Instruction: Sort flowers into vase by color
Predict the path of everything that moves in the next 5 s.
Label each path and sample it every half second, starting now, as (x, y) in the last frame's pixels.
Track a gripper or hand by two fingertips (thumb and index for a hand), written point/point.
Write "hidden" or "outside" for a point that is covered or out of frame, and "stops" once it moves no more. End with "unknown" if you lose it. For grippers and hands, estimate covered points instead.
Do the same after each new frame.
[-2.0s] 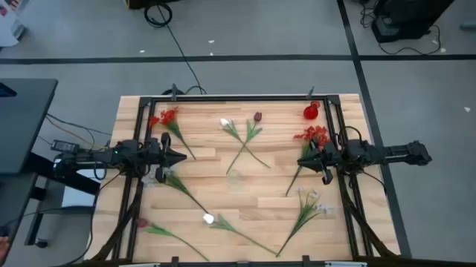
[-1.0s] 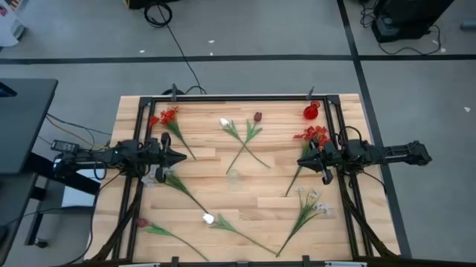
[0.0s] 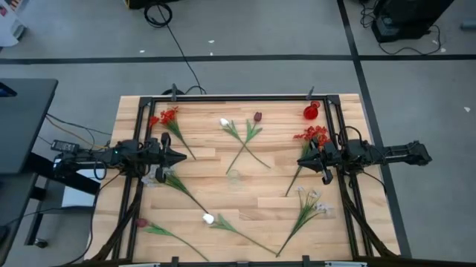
robot's left gripper: (187, 157)/(187, 159) (186, 157)/(186, 158) (178, 146)/(178, 147) (177, 136)/(176, 137) (187, 138)/(187, 138) (192, 128)/(193, 128) (183, 133)/(189, 132) (189, 136)/(194, 136) (194, 131)/(200, 132) (194, 131)/(200, 133) (199, 124)/(203, 126)
robot's right gripper: (297, 163)/(297, 161) (297, 163)/(297, 161) (298, 149)/(298, 147) (311, 119)/(312, 119) (298, 130)/(298, 130) (279, 127)/(279, 126) (264, 135)/(265, 135) (284, 147)/(290, 146) (299, 164)/(310, 165) (298, 159)/(307, 164) (302, 162)/(304, 162)

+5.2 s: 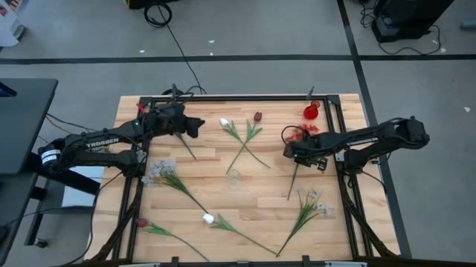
red flower bunch: (300, 148) (287, 126) (247, 115) (233, 131) (228, 146) (224, 153) stops
robot's left gripper: (201, 119)/(205, 121) (202, 120)/(206, 122) (206, 116)/(209, 120) (208, 120)/(210, 124) (209, 123)/(211, 127) (208, 125)/(211, 129) (200, 137)/(204, 140) (183, 151)/(188, 155) (182, 155)/(187, 157) (168, 130)/(175, 128) (174, 133)/(181, 131)
robot's right gripper: (297, 161)/(298, 161) (282, 141)/(283, 141) (245, 127)/(245, 126) (230, 151)/(230, 149) (230, 162)/(230, 156) (242, 167)/(244, 157) (270, 160)/(279, 158) (281, 183)/(292, 183) (274, 188)/(283, 186) (273, 191)/(281, 189) (273, 192)/(281, 190)

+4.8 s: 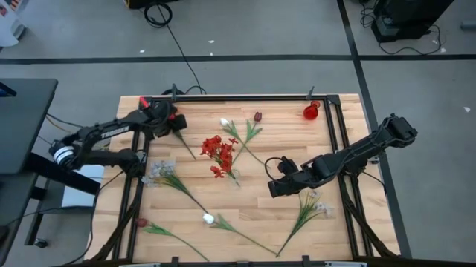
orange-red flower bunch: (171, 126) (171, 126) (170, 124) (191, 101) (212, 78) (233, 64) (251, 88) (256, 95) (259, 106) (262, 130) (251, 148)
robot's left gripper: (171, 131)/(178, 129) (173, 135)/(179, 133) (176, 129)/(176, 129) (192, 110)/(193, 109) (209, 83)/(209, 84) (237, 83)/(237, 83) (251, 106)/(251, 107) (254, 112)/(254, 113) (239, 94)/(240, 104) (212, 102)/(216, 112) (202, 118)/(206, 125)
robot's right gripper: (272, 191)/(281, 189) (273, 191)/(281, 189) (272, 189)/(280, 187) (265, 182)/(273, 179) (263, 158)/(270, 155) (262, 127)/(266, 121) (257, 120)/(259, 111) (245, 119)/(248, 113) (253, 116)/(254, 115) (250, 151)/(250, 150) (238, 162)/(238, 161)

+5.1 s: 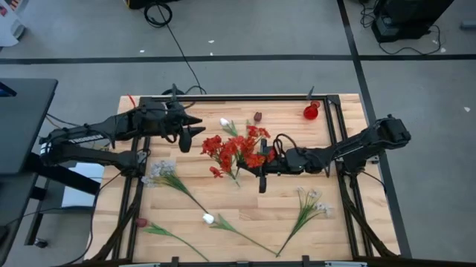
orange-red flower bunch: (248, 151) (244, 157) stops
white tulip: (231, 229) (231, 229) (231, 229) (231, 229) (231, 229) (231, 229) (231, 229) (231, 229) (231, 228) (231, 222) (225, 209)
robot's left gripper: (202, 121)/(205, 128) (202, 125)/(204, 131) (182, 137)/(188, 141) (175, 150)/(181, 151) (182, 166)/(188, 167) (182, 169)/(187, 171) (181, 184)/(182, 191) (181, 185)/(182, 192) (181, 183)/(183, 190) (181, 183)/(183, 190) (191, 197)/(190, 204)
robot's right gripper: (236, 163)/(236, 162) (238, 168)/(240, 159) (261, 165)/(263, 154) (293, 158)/(301, 152) (290, 196)/(296, 192) (285, 231)/(290, 228) (252, 245)/(255, 236) (234, 240)/(238, 228) (238, 236)/(240, 230) (238, 228)/(238, 227) (232, 215)/(232, 215)

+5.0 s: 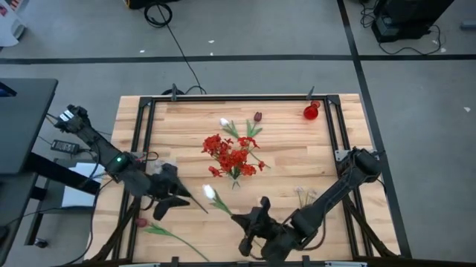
white tulip: (225, 209) (203, 202) (196, 197) (203, 203) (217, 203) (241, 192) (239, 180) (233, 174) (237, 176) (245, 174) (243, 177)
light wooden desk: hidden hidden hidden hidden hidden hidden hidden (461, 235) (455, 208) (452, 184) (454, 156)
human hand on the right: outside outside outside outside outside outside outside outside outside (475, 142)/(470, 147) (471, 118)/(460, 121)
robot's left gripper: (191, 197)/(190, 204) (208, 212)/(203, 223) (216, 211)/(213, 219) (213, 217)/(213, 218) (210, 221)/(210, 221) (209, 203)/(207, 211) (208, 195)/(207, 203) (207, 195)/(207, 203) (206, 195)/(206, 203) (204, 194)/(204, 202) (201, 186)/(203, 193)
robot's right gripper: (232, 215)/(232, 215) (208, 209)/(208, 209) (202, 205)/(202, 205) (204, 211)/(205, 204) (204, 209)/(204, 206) (231, 191)/(231, 190) (235, 170)/(236, 169) (229, 165)/(229, 164) (227, 177)/(233, 171) (251, 182)/(257, 179) (280, 169)/(287, 166)

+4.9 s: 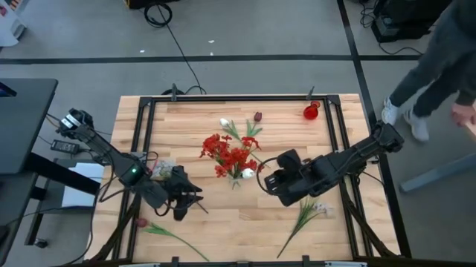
light wooden desk: (454, 163) (457, 126) (454, 105) (448, 89) (443, 73) (439, 65) (437, 63) stops
human hand on the right: (473, 122)/(463, 125) (461, 99)/(451, 102) (440, 29)/(433, 32) outside outside outside outside outside outside outside outside
robot's left gripper: (202, 190)/(203, 197) (200, 174)/(203, 179) (197, 166)/(201, 170) (194, 166)/(198, 169) (191, 167)/(196, 169) (190, 166)/(195, 169) (190, 166)/(195, 169) (189, 168)/(194, 171) (185, 170)/(191, 173) stops
robot's right gripper: (274, 174)/(281, 171) (284, 154)/(290, 151) (260, 139)/(263, 137) (243, 140)/(246, 138) (242, 143)/(245, 140) (239, 142)/(242, 140) (242, 147)/(245, 144) (239, 149)/(242, 147) stops

